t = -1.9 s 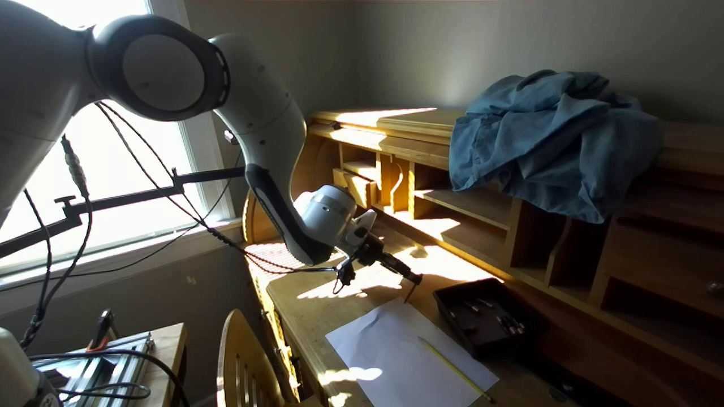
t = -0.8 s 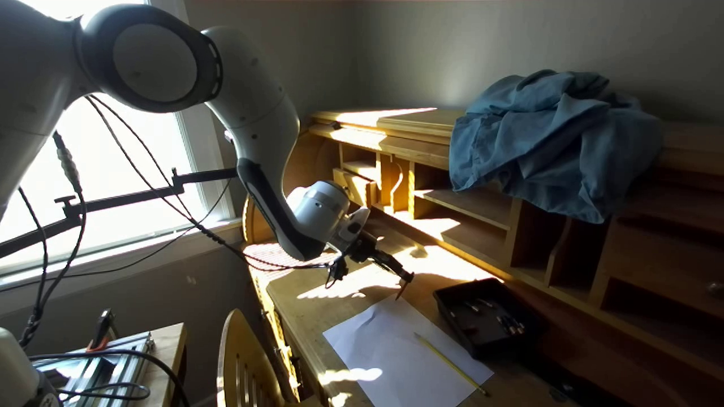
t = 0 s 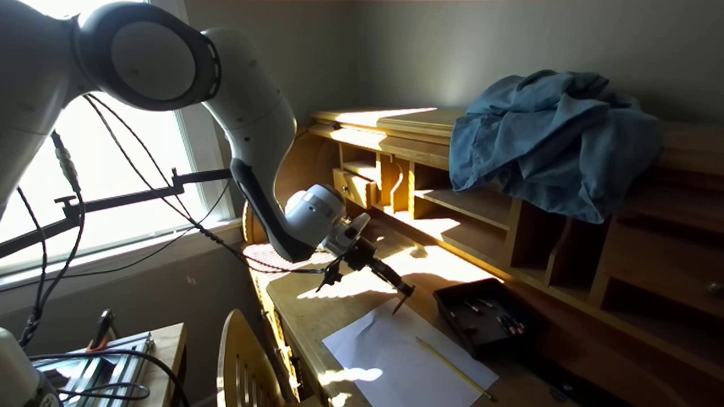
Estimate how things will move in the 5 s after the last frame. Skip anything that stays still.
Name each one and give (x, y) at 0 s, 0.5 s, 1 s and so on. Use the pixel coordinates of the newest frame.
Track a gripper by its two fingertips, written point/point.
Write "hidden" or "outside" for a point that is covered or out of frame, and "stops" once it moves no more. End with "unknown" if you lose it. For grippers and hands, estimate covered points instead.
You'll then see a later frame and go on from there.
red pencil: (403, 301) (404, 300) (404, 303) (406, 307) (408, 313) (410, 317) (413, 318) (417, 317) stops
white sheet of paper: (405, 358) (405, 358) (405, 358) (405, 358) (405, 358) (407, 362) (410, 367) (412, 371) stops
yellow pencil: (455, 367) (455, 367) (455, 367) (455, 367) (455, 367) (458, 371) (461, 375) (464, 378) stops
gripper: (410, 292)/(409, 292) (411, 292)/(411, 292) (412, 294)/(411, 294) (414, 300)/(413, 300) (415, 304)/(414, 304) (418, 308)/(417, 308) (421, 316)/(421, 315) (422, 321)/(422, 320) (429, 308)/(429, 308) stops

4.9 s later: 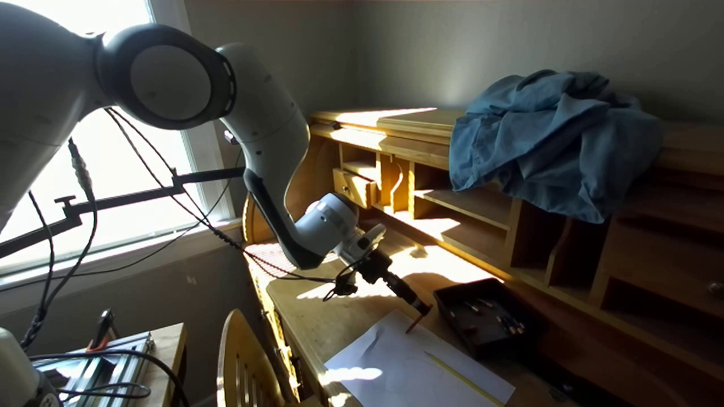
red pencil: (419, 319) (420, 313) (423, 306) (421, 310) (419, 315) (418, 321) (416, 328) (416, 335) (416, 341) stops
white sheet of paper: (415, 375) (413, 369) (413, 369) (413, 369) (414, 375) (415, 383) (416, 391) (417, 397) stops
yellow pencil: (466, 381) (465, 378) (465, 378) (465, 378) (466, 380) (467, 384) (469, 389) (472, 393) stops
gripper: (427, 311)/(427, 311) (428, 305)/(427, 304) (430, 298)/(430, 298) (429, 301)/(428, 301) (428, 306)/(427, 306) (426, 312)/(425, 313) (426, 320)/(426, 320) (426, 327)/(426, 327) (427, 335)/(427, 335) (425, 339)/(425, 339) (425, 332)/(425, 332)

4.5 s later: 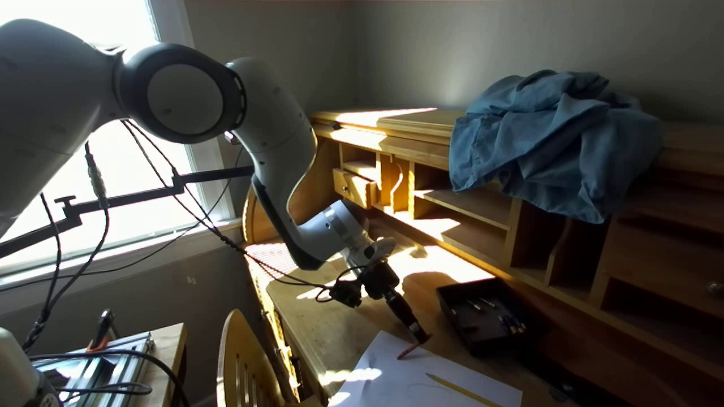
red pencil: (414, 346) (413, 344) (412, 343) (411, 340) (411, 333) (413, 328) (410, 334) (413, 331) (416, 328) (416, 330) (414, 336)
gripper: (425, 339)/(426, 339) (425, 333)/(425, 333) (428, 329)/(429, 329) (421, 335)/(422, 336) (421, 325)/(421, 325) (424, 319)/(424, 320) (420, 328)/(420, 329) (421, 327)/(421, 327) (427, 320)/(427, 321) (428, 322)/(428, 322) (424, 329)/(424, 330)

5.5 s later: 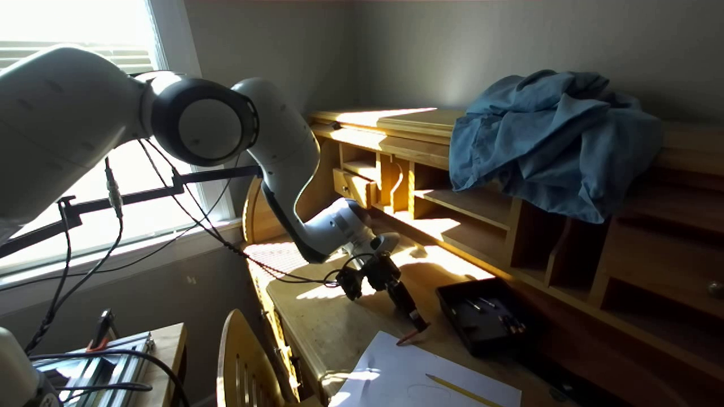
red pencil: (413, 333) (413, 331) (414, 327) (415, 321) (412, 316) (409, 311) (406, 306) (407, 297) (406, 288) (399, 287) (394, 280)
white sheet of paper: (417, 400) (417, 400) (415, 397) (414, 392) (413, 389) stops
yellow pencil: (473, 397) (473, 397) (472, 393) (470, 389) (468, 387) stops
gripper: (424, 327)/(424, 328) (423, 324)/(423, 325) (424, 321)/(424, 322) (425, 315)/(425, 315) (425, 314)/(425, 314) (421, 307)/(421, 307) (415, 301)/(415, 301) (416, 289)/(415, 289) (414, 281)/(414, 280) (406, 282)/(406, 281) (402, 274)/(401, 272)

